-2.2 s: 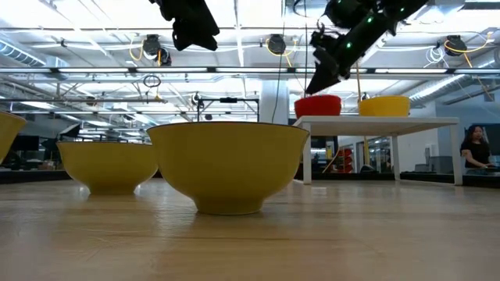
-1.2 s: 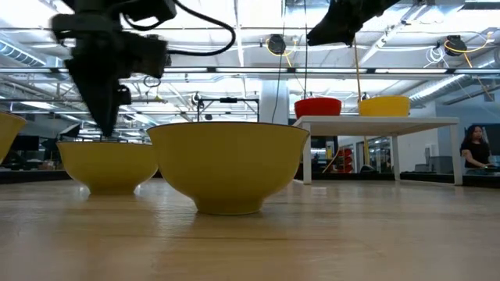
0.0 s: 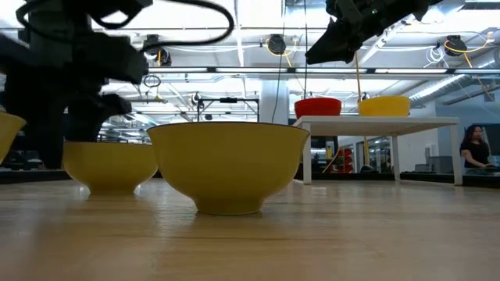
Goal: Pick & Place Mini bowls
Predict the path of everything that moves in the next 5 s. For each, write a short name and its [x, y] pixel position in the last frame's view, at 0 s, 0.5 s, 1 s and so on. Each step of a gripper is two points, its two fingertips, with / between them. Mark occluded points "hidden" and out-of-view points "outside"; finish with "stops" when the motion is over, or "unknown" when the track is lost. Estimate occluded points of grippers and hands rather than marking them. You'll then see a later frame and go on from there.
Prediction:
yellow footed bowl: [111, 166] [141, 159] hidden hidden [273, 162] [273, 162] [273, 162] [273, 162] [273, 162] [273, 162] [283, 136]
robot's left gripper: [86, 169]/[61, 168] [113, 169]/[111, 170] [222, 151]/[222, 152] [270, 162]/[270, 162] [275, 153]/[274, 155] [263, 102]/[264, 99] [217, 36]/[220, 22] [211, 19]/[212, 5] [210, 19]/[211, 6] [206, 22]/[207, 9] [205, 23]/[206, 10]
robot's right gripper: [307, 55]/[308, 61] [307, 56]/[308, 61] [307, 50]/[308, 56] [309, 41]/[308, 47] [309, 42]/[309, 48] [315, 51]/[314, 57] [310, 64]/[305, 69] [300, 129]/[294, 128] [286, 148]/[280, 145] [279, 166]/[277, 160] [282, 162]/[281, 162]

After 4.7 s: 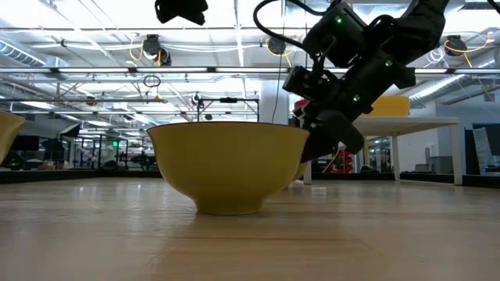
yellow footed bowl: [273, 162] [288, 111] [338, 88] [363, 94] [363, 102] stops
yellow footed bowl: [4, 140] [4, 140] [4, 140] [4, 140] [4, 140] [4, 140] [4, 140] [4, 140] [7, 133] [32, 129] [136, 151]
yellow footed bowl: [228, 165] [228, 165] [228, 165] [228, 165] [228, 165] [228, 165] [228, 165] [228, 165] [228, 165] [232, 165] [245, 165]
robot's left gripper: [206, 23]/[207, 10] [202, 26]/[203, 13] [203, 26]/[203, 13] [203, 26]/[204, 13] [203, 26]/[204, 13] [190, 12]/outside [48, 75]/[49, 52] outside outside outside [140, 164]/[141, 162]
robot's right gripper: [281, 166]/[279, 163] [281, 122]/[281, 122] [334, 67]/[334, 67] [353, 92]/[353, 92] [352, 99]/[353, 98] [342, 75]/[345, 75] [326, 49]/[328, 51] stops

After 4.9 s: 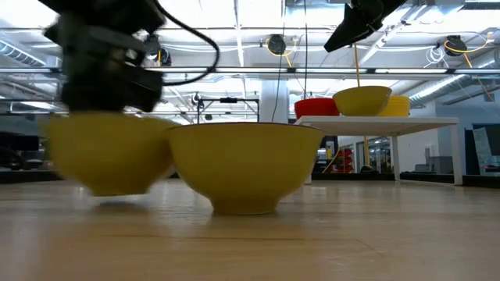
yellow footed bowl: [114, 153] [225, 144] hidden hidden hidden hidden hidden hidden hidden hidden hidden
robot's left gripper: [111, 162]/[112, 161] [206, 140]/[207, 138] [209, 162]/[211, 159] [224, 146]/[227, 142] [218, 155]/[220, 153] [218, 156]/[220, 154] [217, 156]/[220, 154] [218, 156]/[219, 154] [212, 158]/[224, 143] [215, 133]/[224, 120] [207, 61]/[210, 47]
robot's right gripper: [326, 48]/[328, 50] [322, 48]/[324, 51] [316, 54]/[315, 57] [318, 59]/[317, 62] [312, 70]/[312, 72] [312, 72]/[312, 74] [312, 68]/[311, 72] [312, 68]/[311, 72] [302, 90]/[299, 92] [280, 136]/[273, 131] [246, 163]/[241, 155]

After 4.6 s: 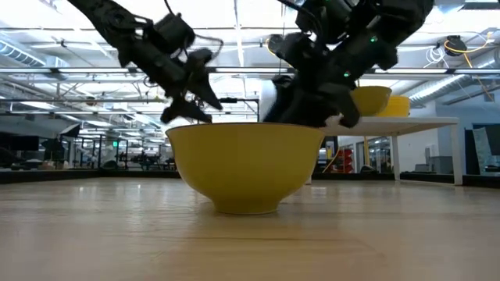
yellow footed bowl: hidden hidden hidden [308, 71] [364, 76] [364, 86] [363, 96] [363, 96] [363, 96] hidden hidden
yellow footed bowl: [245, 165] [245, 165] [245, 165] [245, 165] [245, 165] [245, 165] [245, 165] [245, 165] [245, 165] [247, 162] [268, 141]
robot's left gripper: [215, 122]/[223, 109] [202, 47]/[204, 33] outside outside [183, 7]/outside [183, 7]/outside [180, 19]/[179, 3] [179, 70]/[181, 54] [179, 78]/[183, 64] [172, 68]/[176, 52] [166, 61]/[170, 45]
robot's right gripper: [271, 137]/[264, 131] [242, 167]/[238, 159] [250, 153]/[249, 152] [315, 59]/[315, 59] [351, 76]/[351, 76] [349, 85]/[351, 85] [330, 57]/[332, 59] [325, 51]/[319, 58] [332, 92]/[309, 95] [296, 157]/[275, 152] [279, 160]/[277, 160]

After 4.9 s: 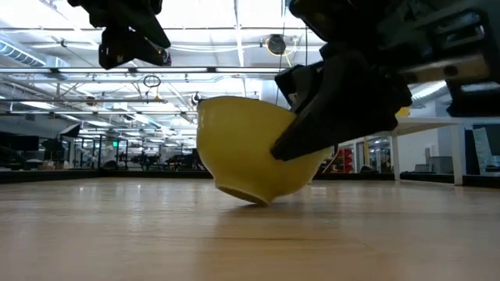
yellow footed bowl: [261, 149] [296, 110] [330, 70] [359, 42] [363, 63] [366, 79] [365, 82] stops
robot's left gripper: [167, 62]/[171, 46] [163, 58]/[166, 41] [165, 58]/[168, 42] [165, 58]/[168, 42] [165, 58]/[167, 42] [165, 58]/[167, 42] [164, 59]/[167, 42] [140, 25]/[136, 4] [113, 14]/outside [113, 49]/[114, 36] [119, 66]/[112, 47]
robot's right gripper: [279, 160]/[277, 160] [288, 62]/[288, 62] outside [343, 39]/[343, 39] [345, 69]/[346, 69] [346, 76]/[347, 76] [340, 73]/[344, 73] [340, 25]/[343, 28] [369, 19]/[370, 24] [363, 64]/[363, 67] [364, 56]/[364, 58]

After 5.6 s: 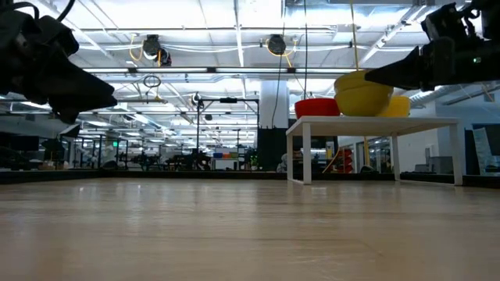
robot's left gripper: [119, 97]/[114, 86] [119, 97]/[114, 86] [119, 73]/[113, 58] [117, 41]/[111, 22] [122, 48]/[121, 33] [119, 52]/[119, 38] stops
robot's right gripper: [368, 78]/[368, 79] [370, 84]/[369, 85] [370, 83]/[370, 84] [379, 51]/[379, 54] [386, 39]/[386, 44] [397, 32]/[399, 38] [397, 44]/[402, 48] stops

